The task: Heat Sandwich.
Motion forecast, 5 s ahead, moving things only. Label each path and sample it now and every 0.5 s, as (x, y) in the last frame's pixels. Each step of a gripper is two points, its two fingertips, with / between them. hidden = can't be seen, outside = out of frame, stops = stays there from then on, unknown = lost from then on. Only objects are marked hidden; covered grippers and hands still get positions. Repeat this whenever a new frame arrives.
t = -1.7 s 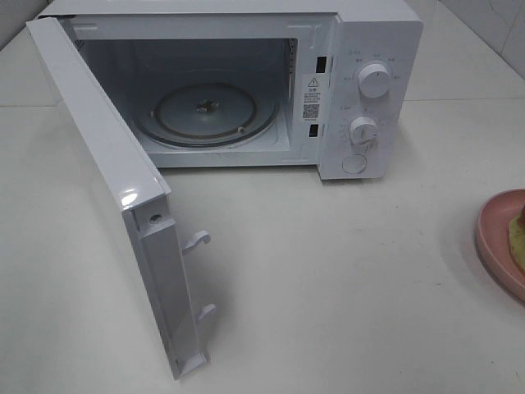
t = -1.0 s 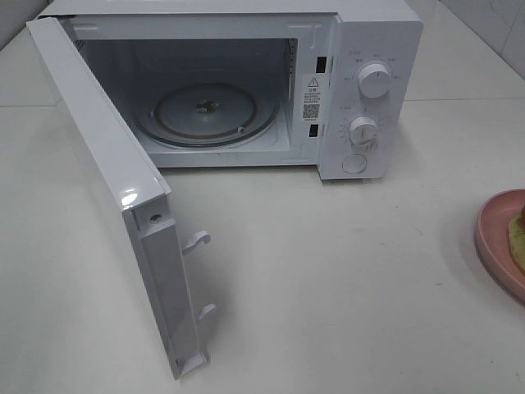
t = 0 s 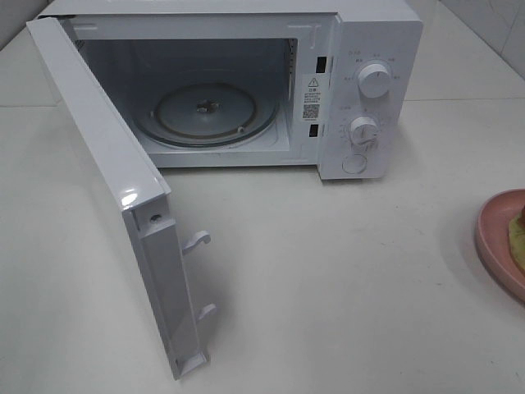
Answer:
white microwave door: (118, 187) (118, 187) (118, 187) (118, 187) (118, 187) (118, 187) (134, 179) (154, 170) (181, 140) (192, 112) (193, 107)
black robot gripper: outside outside outside outside outside outside outside (109, 144)/(107, 196) (134, 136)/(144, 187) (200, 114)/(218, 161) (267, 95)/(290, 136)

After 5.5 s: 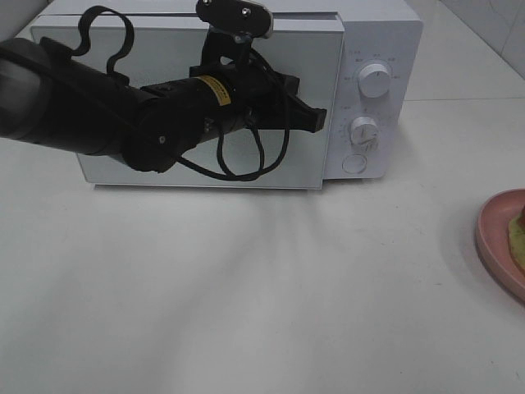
black robot gripper: (298, 84)/(325, 119) (314, 85)/(341, 116) (311, 86)/(339, 116) (308, 93)/(335, 123) (299, 122)/(326, 157) (269, 195)/(273, 229) (164, 196)/(164, 240) outside outside outside outside

